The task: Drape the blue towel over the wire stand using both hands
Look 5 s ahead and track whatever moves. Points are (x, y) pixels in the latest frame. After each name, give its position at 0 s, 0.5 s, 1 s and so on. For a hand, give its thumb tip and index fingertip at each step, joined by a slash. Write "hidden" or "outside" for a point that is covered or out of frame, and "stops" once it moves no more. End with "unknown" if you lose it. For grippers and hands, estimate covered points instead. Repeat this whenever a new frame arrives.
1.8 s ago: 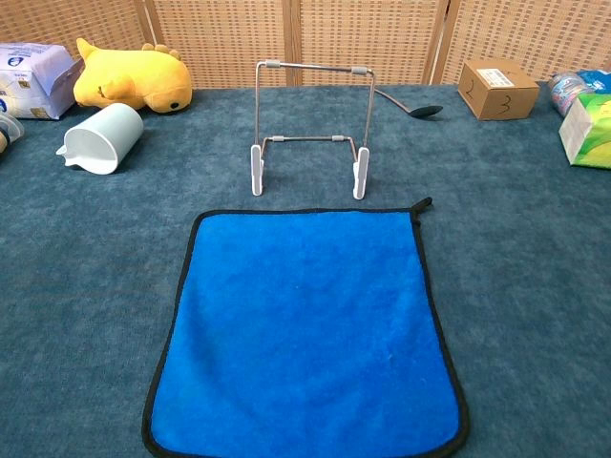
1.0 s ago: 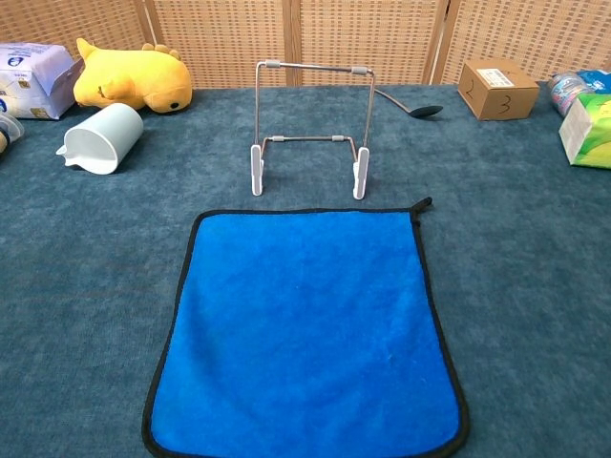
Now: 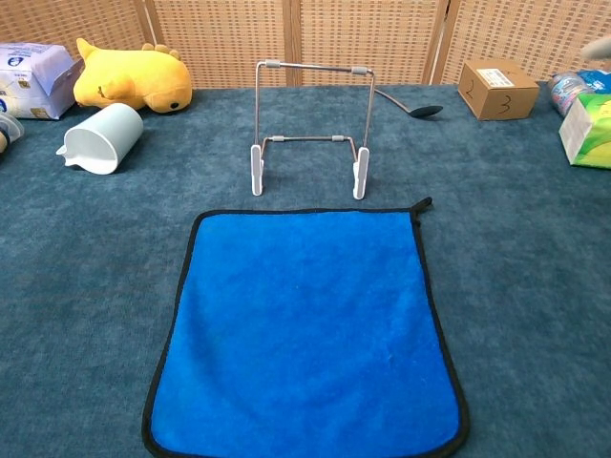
blue towel: (305, 336) (305, 336) (305, 336) (305, 336) (305, 336) (305, 336) (302, 336) (295, 335) stops
right robot hand: (609, 167)/(583, 52) (529, 224)/(470, 119) (460, 272)/(377, 176) (445, 285)/(363, 197) (433, 296)/(352, 214) (426, 300)/(345, 224) (409, 300)/(328, 226) (388, 284)/(316, 230) (379, 277)/(352, 268) (374, 279)/(358, 279) (374, 275)/(357, 274)

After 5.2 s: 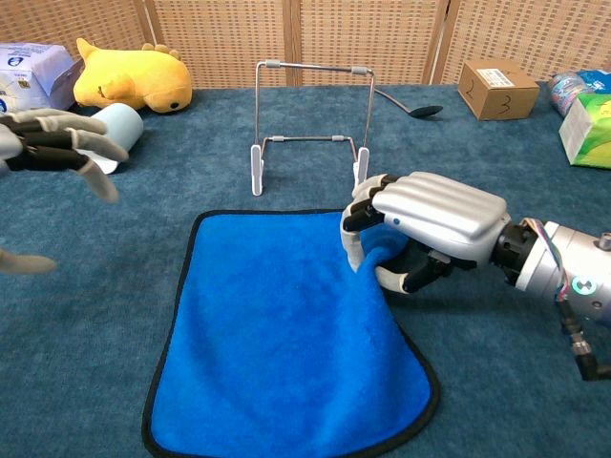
blue towel: (291, 334) (291, 332) (291, 331) (293, 330) (294, 328) (297, 326) (305, 321) (312, 313) (311, 307) (304, 272) (300, 195)
left robot hand: (52, 265)/(114, 198) (102, 295)/(165, 239) (130, 311)/(192, 256) (154, 318)/(214, 265) (166, 318)/(226, 267) (180, 314)/(235, 267) (205, 294)/(247, 265) (224, 276)/(258, 265) (217, 258)/(236, 256) (187, 217)/(205, 214) (160, 144)/(180, 136)
right robot hand: (375, 271)/(357, 270) (377, 264)/(358, 264) (378, 262)/(359, 263) (382, 259)/(362, 259) (388, 254)/(368, 254) (393, 250)/(373, 250) (399, 242)/(379, 241) (407, 235)/(386, 233) (408, 234)/(387, 231) (410, 206)/(389, 197) (417, 123)/(395, 109)

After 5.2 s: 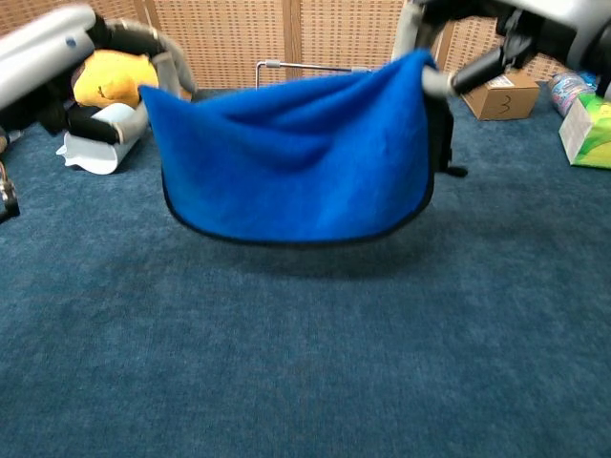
blue towel: (300, 155) (303, 70) (301, 30) (299, 4) (305, 4) (309, 19) (310, 40) (310, 52) (309, 62) (307, 68) (307, 79)
left robot hand: (151, 108)/(172, 97) (158, 16)/(179, 14) outside outside outside outside (203, 0)/(220, 0) (208, 2)/(221, 0) (208, 7)/(221, 0) (204, 15)/(217, 1) (203, 27)/(215, 11)
right robot hand: (422, 76)/(398, 62) outside outside outside outside outside outside outside (393, 1)/(380, 0) (391, 7)/(384, 0) (396, 24)/(391, 9)

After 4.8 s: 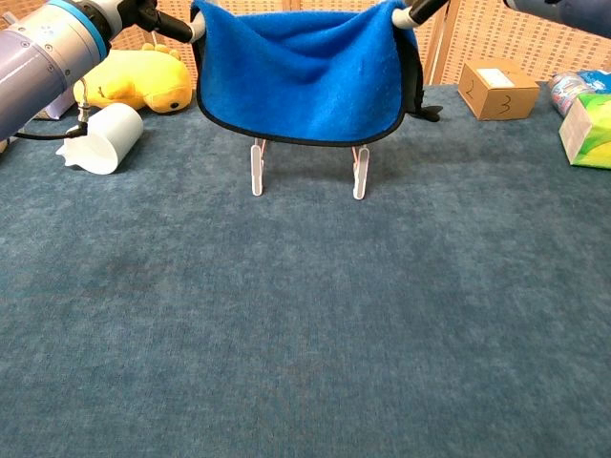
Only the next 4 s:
blue towel: (306, 73) (305, 90) (290, 115) (302, 121) (313, 122) stops
left robot hand: (203, 21)/(215, 5) (200, 36)/(211, 15) (186, 55)/(186, 0) (178, 56)/(188, 0) (168, 51)/(181, 0) (105, 38)/(124, 0) outside outside outside
right robot hand: (393, 15)/(390, 0) (400, 36)/(390, 17) (403, 52)/(380, 19) (419, 54)/(391, 17) (439, 54)/(408, 18) (491, 33)/(463, 0) (585, 26)/(563, 0) outside outside

